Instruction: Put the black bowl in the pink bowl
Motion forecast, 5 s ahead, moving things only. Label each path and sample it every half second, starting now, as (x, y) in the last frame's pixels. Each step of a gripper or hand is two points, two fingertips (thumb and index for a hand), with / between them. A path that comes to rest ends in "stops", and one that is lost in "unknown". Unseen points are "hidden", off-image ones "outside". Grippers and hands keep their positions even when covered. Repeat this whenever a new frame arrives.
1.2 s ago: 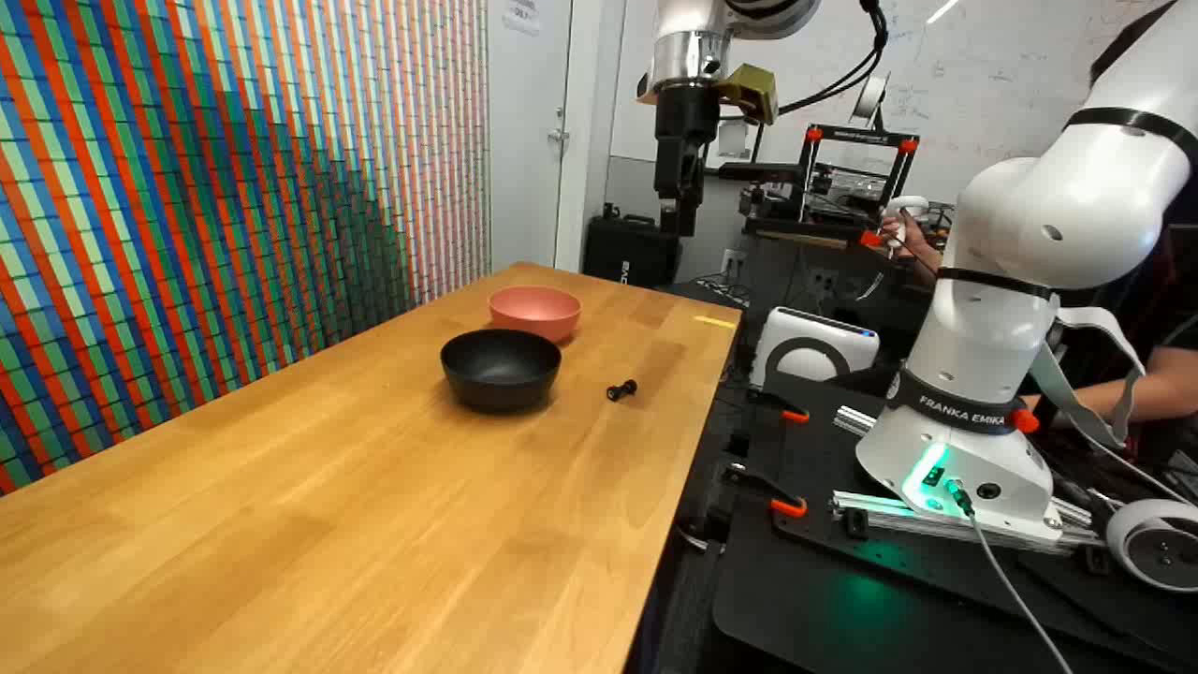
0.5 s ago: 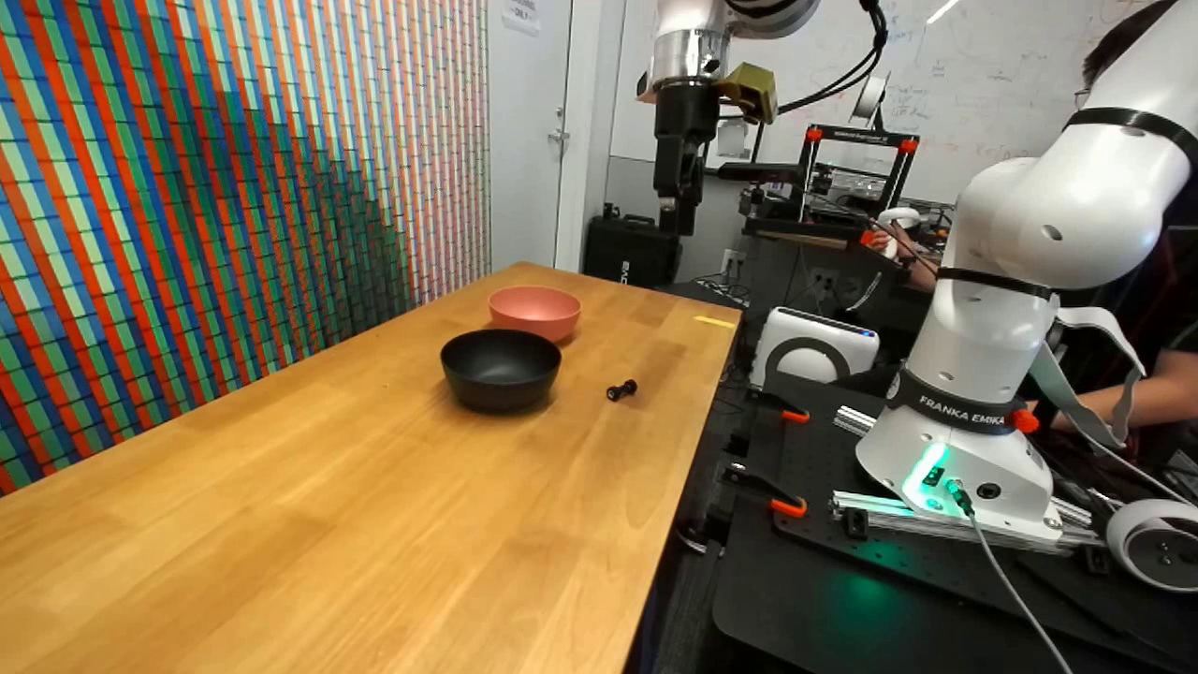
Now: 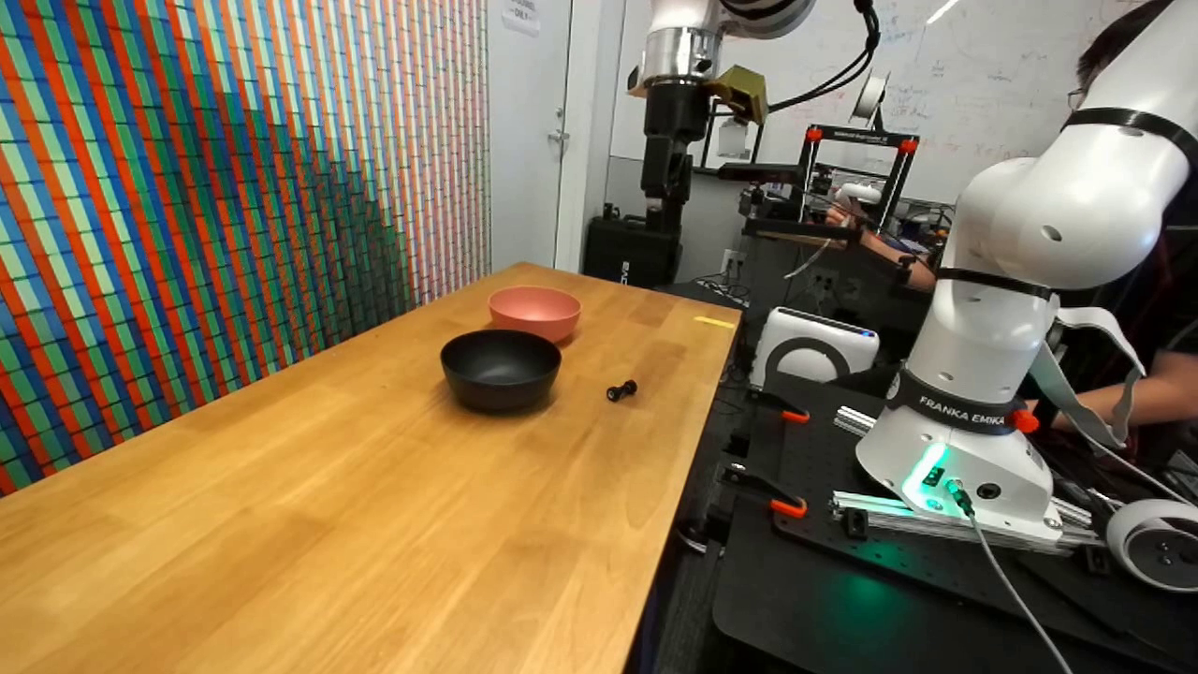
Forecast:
black bowl: (500, 371) (500, 371) (500, 371) (501, 368) (503, 366) (510, 334) (519, 292) (529, 254) (540, 284) (536, 304) (537, 305)
operator's hand: (846, 202)/(827, 215) (778, 232)/(764, 241) (755, 257)/(740, 270) (762, 262)/(746, 274) (772, 264)/(756, 275) (778, 255)/(761, 266) (781, 243)/(765, 253) (783, 233)/(768, 243) (770, 242)/(755, 252) (780, 201)/(766, 213) (799, 152)/(786, 165)
gripper: (671, 233)/(656, 233) (565, 234)/(546, 247) (504, 316)/(481, 344) (480, 384)/(460, 414) (482, 392)/(476, 401) (489, 376)/(488, 378) (475, 293)/(473, 294) (505, 262)/(504, 264) (519, 294)/(518, 295) (514, 305)/(502, 315) (487, 221)/(456, 238)

